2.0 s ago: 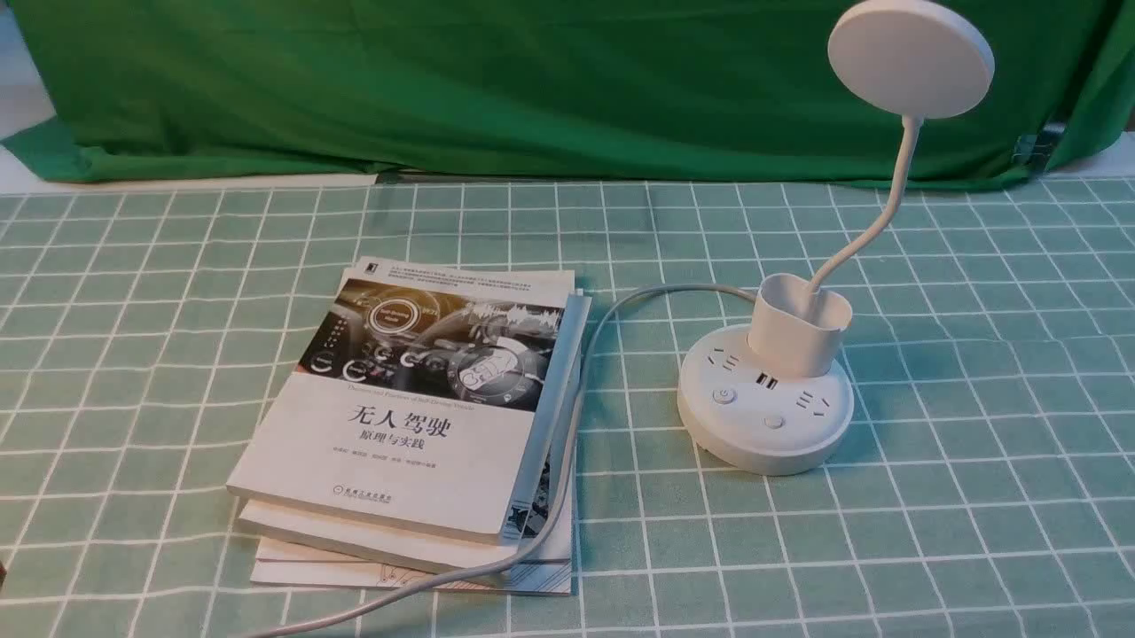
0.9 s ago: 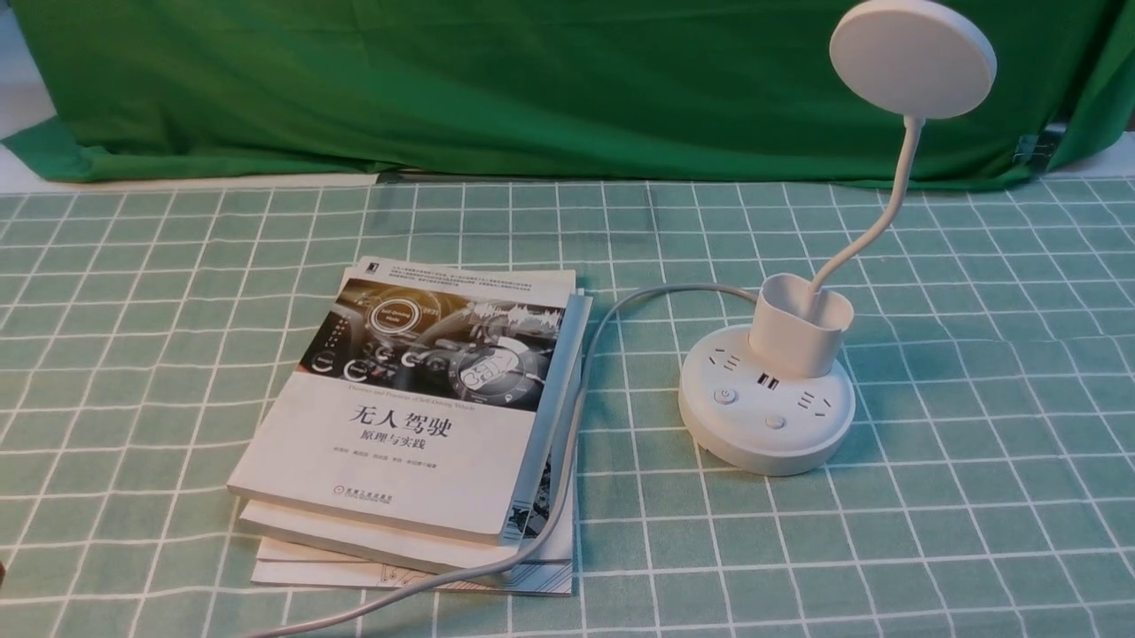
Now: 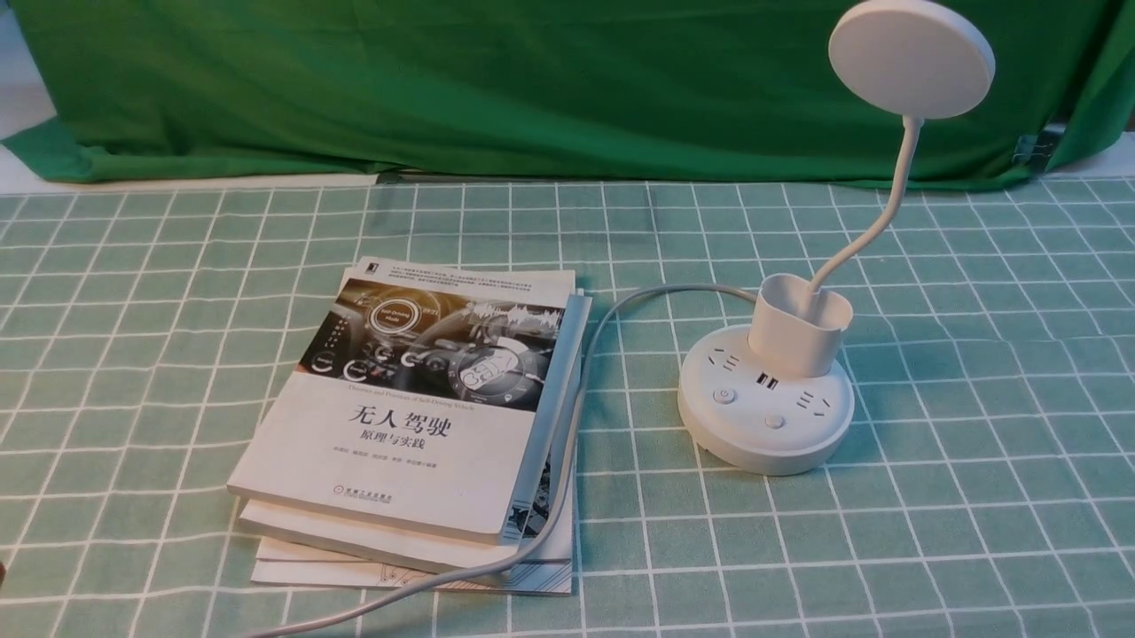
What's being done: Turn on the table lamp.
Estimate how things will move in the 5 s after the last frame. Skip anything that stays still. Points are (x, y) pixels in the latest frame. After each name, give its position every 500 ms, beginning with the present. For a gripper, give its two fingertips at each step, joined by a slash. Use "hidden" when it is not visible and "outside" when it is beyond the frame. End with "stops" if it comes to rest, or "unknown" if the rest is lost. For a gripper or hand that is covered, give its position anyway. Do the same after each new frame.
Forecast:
robot's right gripper: outside (1007, 403)/(1011, 401) (823, 432)/(827, 431) (791, 409)/(794, 407) (769, 415)/(772, 413) (772, 404)/(775, 402) (772, 404)/(775, 402) (766, 408)/(769, 406) (774, 409)/(777, 407) (778, 415)/(781, 413) (784, 417)/(787, 415)

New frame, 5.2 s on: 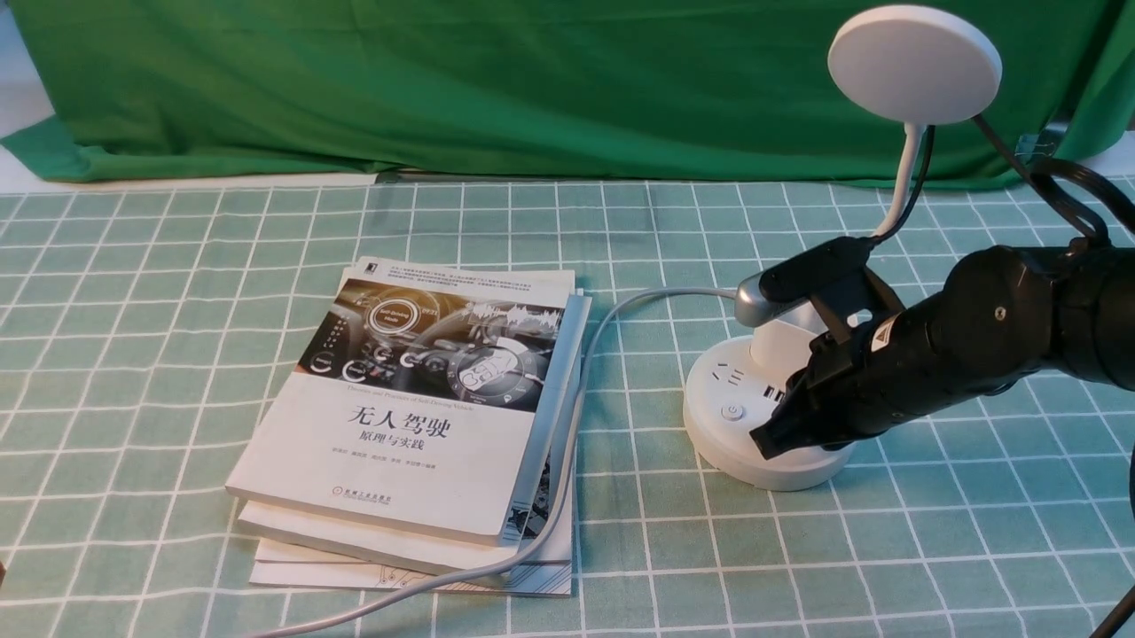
robot's right gripper: (785, 418)/(788, 416) (785, 431)/(788, 429) (830, 388)/(835, 386) (1056, 425)/(1064, 420) outside outside outside stops

